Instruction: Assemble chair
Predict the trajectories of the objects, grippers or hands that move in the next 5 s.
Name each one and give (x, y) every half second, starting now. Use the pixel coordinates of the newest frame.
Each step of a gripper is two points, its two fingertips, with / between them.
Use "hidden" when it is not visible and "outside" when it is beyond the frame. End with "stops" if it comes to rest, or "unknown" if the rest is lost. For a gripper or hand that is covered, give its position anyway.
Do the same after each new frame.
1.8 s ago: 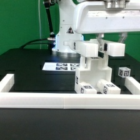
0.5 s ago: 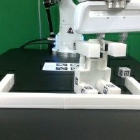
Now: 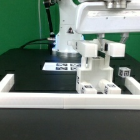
gripper: (107, 50)/(117, 50) (107, 50)/(118, 50) (107, 50)/(117, 50) (105, 50)/(116, 50) (105, 50)/(116, 50) (105, 50)/(116, 49) stops

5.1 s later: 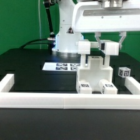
white chair backrest: (98, 46) (97, 46) (96, 46) (96, 46) (97, 46) (98, 46) (97, 46) (97, 46) (97, 48) (96, 49) (93, 54)
white chair seat with legs: (95, 77) (95, 77) (95, 77) (95, 77) (95, 77) (95, 77) (95, 77) (95, 77) (95, 77) (94, 77) (92, 76)
gripper: (104, 49)/(115, 49) (104, 49)/(115, 49) (103, 49)/(114, 49) (103, 49)/(114, 49) (105, 49)/(116, 49) (104, 49)/(115, 49) (104, 49)/(115, 49) (104, 49)/(115, 49) (104, 50)/(115, 49) (103, 53)/(114, 52) (101, 58)/(111, 59)

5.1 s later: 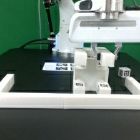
white chair backrest: (93, 54) (90, 59) (89, 59) stops
gripper: (100, 60)/(111, 60) (97, 65)/(108, 65) (91, 66)/(113, 67) (92, 61)/(116, 61) (101, 43)/(125, 42) (111, 43)/(135, 41) (115, 44)/(138, 42) (121, 50)/outside (123, 54)/outside (119, 58)/(137, 57) (120, 65)/(138, 64)

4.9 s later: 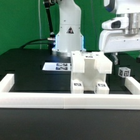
white chair backrest: (89, 59) (86, 59) (86, 59) (85, 59) (84, 59) (83, 59) (83, 59) (83, 59) (85, 59) (89, 60) (95, 62)
white chair seat with legs: (89, 76) (88, 71) (88, 71) (87, 70) (87, 70) (87, 70) (87, 70) (87, 70) (87, 71) (86, 72) (84, 72)
white tagged cube nut: hidden (102, 69) (102, 69) (102, 69) (102, 69) (102, 69) (102, 69) (102, 69) (103, 69) (106, 69) hidden
gripper: (120, 64)/(137, 62) (119, 72)/(136, 71) (121, 73)/(132, 72) (120, 73)/(127, 73) (118, 73)/(125, 73) (114, 72)/(130, 71) (118, 61)/(135, 60) (113, 42)/(133, 39) (108, 42)/(128, 40) (103, 49)/(123, 47) (102, 53)/(123, 51)

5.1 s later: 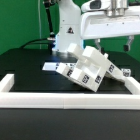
white chair backrest: (96, 62) (96, 62) (96, 62) (94, 61) (92, 60) (91, 61) (91, 61) (92, 62) (90, 62) (84, 61) (78, 60)
white chair seat with legs: (84, 73) (84, 73) (84, 73) (84, 72) (83, 73) (80, 73) (80, 73) (80, 73) (80, 73) stops
gripper: (103, 53)/(124, 51) (100, 50)/(121, 48) (89, 46)/(110, 44) (83, 46)/(104, 44) (82, 48)/(104, 47) (77, 52)/(99, 50) (80, 45)/(103, 43) (77, 40)/(98, 39) (74, 45)/(96, 43) (71, 47)/(93, 46) (71, 49)/(93, 48)

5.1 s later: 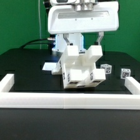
white chair backrest: (77, 60) (77, 60) (77, 60) (79, 60) (80, 60) (79, 61) (77, 61) (74, 61) (74, 61) (75, 60) (76, 60)
white chair seat with legs: (81, 72) (81, 72) (81, 72) (82, 74) (83, 76) (84, 77) (82, 75) (80, 73) stops
gripper: (73, 49)/(94, 48) (71, 49)/(93, 47) (73, 46)/(95, 44) (69, 50)/(92, 49) (72, 58)/(95, 57) (75, 59)/(99, 59) (77, 52)/(101, 51) (81, 51)/(104, 51) (74, 47)/(97, 47) (67, 46)/(90, 45) (69, 49)/(92, 48)

